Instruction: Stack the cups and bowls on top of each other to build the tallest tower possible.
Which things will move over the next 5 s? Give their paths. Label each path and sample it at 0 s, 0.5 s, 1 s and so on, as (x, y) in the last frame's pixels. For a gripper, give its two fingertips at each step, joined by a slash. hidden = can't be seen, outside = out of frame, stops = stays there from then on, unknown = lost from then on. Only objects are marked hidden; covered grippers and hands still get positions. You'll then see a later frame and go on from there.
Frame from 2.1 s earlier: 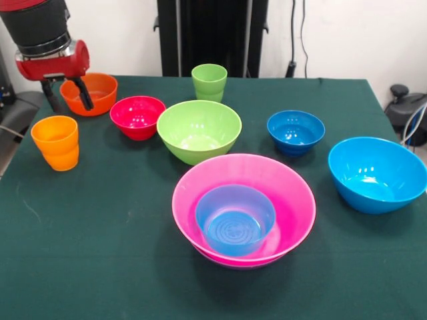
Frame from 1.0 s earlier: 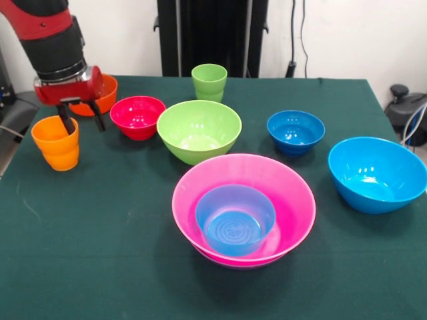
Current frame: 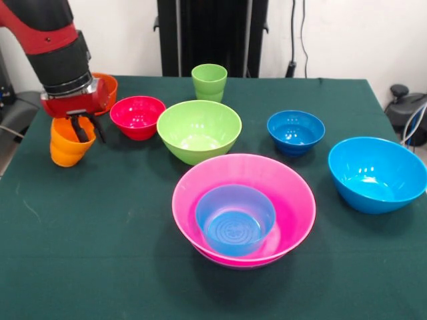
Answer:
orange cup: (71, 140) (61, 141) (45, 141) (18, 126) (18, 111) (86, 107) (162, 106) (207, 109) (222, 123) (224, 143) (225, 169)
gripper: (99, 143)/(92, 144) (87, 140)/(84, 141) (60, 129)/(60, 129) (25, 108)/(25, 108) (42, 97)/(42, 97) (120, 92)/(120, 92) (192, 93)/(192, 93) (241, 97)/(241, 97) (252, 113)/(252, 113) (253, 133)/(253, 133) (256, 161)/(256, 161)

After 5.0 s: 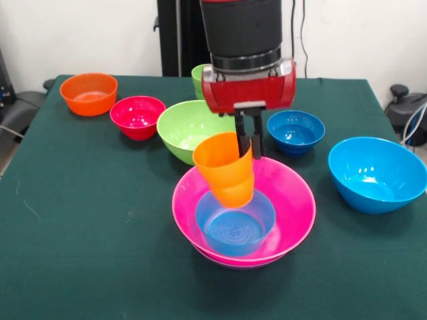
orange cup: (225, 169) (229, 192) (231, 203) (230, 205) (231, 214) (231, 213) (234, 216) (235, 217) (235, 215) (235, 209) (234, 208)
gripper: (255, 157)/(255, 157) (259, 180)/(254, 181) (273, 182)/(242, 184) (272, 182)/(241, 184) (270, 182)/(239, 184) (256, 185)/(225, 186) (247, 191)/(217, 192) (238, 206)/(209, 207) (234, 220)/(207, 220) (244, 227)/(219, 227) (246, 226)/(222, 226)

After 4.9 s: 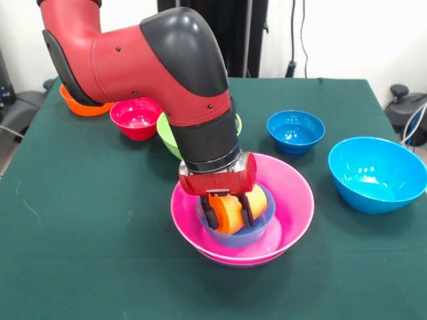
orange cup: (236, 209) (228, 206) (216, 198) (207, 183) (194, 178) (208, 179) (215, 178) (186, 188) (165, 199) stops
large pink bowl: (242, 208) (239, 205) (238, 205) (238, 205) (238, 205) (238, 205) (238, 205) (229, 205) (218, 204) (215, 203) (215, 203)
translucent blue bowl: (236, 213) (231, 212) (226, 215) (226, 216) (226, 216) (226, 216) (226, 216) (220, 216) (209, 216) (205, 216) (205, 216)
purple bowl: (240, 225) (236, 222) (236, 222) (236, 222) (236, 222) (236, 222) (236, 222) (230, 222) (219, 221) (215, 220) (215, 220)
gripper: (246, 226)/(221, 227) (237, 222)/(232, 222) (235, 210)/(234, 210) (230, 192)/(230, 192) (221, 187)/(221, 187) (236, 190)/(236, 190) (249, 186)/(248, 186) (205, 198)/(205, 198) (178, 207)/(177, 207) (189, 211)/(189, 211) (187, 210)/(187, 210)

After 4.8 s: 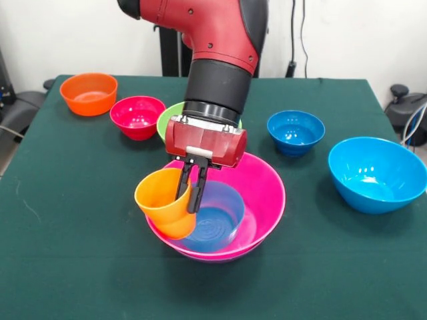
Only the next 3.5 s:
orange cup: (167, 203) (159, 199) (150, 184) (163, 177) (173, 171) (168, 171) (164, 173) (171, 181)
gripper: (188, 210)/(187, 210) (180, 206)/(180, 206) (171, 189)/(171, 189) (181, 178)/(180, 178) (194, 176)/(194, 176) (188, 177)/(188, 177) (183, 180)/(183, 180) (188, 188)/(188, 188)

